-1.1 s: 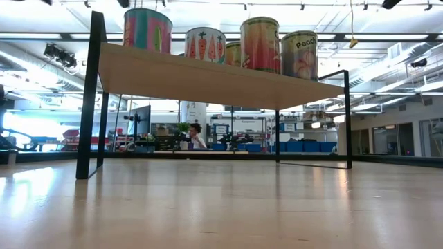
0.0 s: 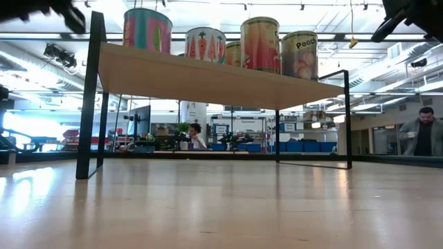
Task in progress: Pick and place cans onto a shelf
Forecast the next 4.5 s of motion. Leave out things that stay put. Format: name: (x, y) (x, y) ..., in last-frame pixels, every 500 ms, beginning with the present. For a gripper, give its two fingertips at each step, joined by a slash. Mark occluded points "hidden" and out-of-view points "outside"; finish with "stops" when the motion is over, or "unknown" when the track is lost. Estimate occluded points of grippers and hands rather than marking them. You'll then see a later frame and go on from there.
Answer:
robot's left gripper: outside (107, 8)/(106, 6) (101, 29)/(100, 28) (107, 15)/(105, 14) (114, 54)/(113, 53) stops
robot's right gripper: outside outside outside outside (361, 14)/(356, 18) (352, 37)/(349, 40) stops

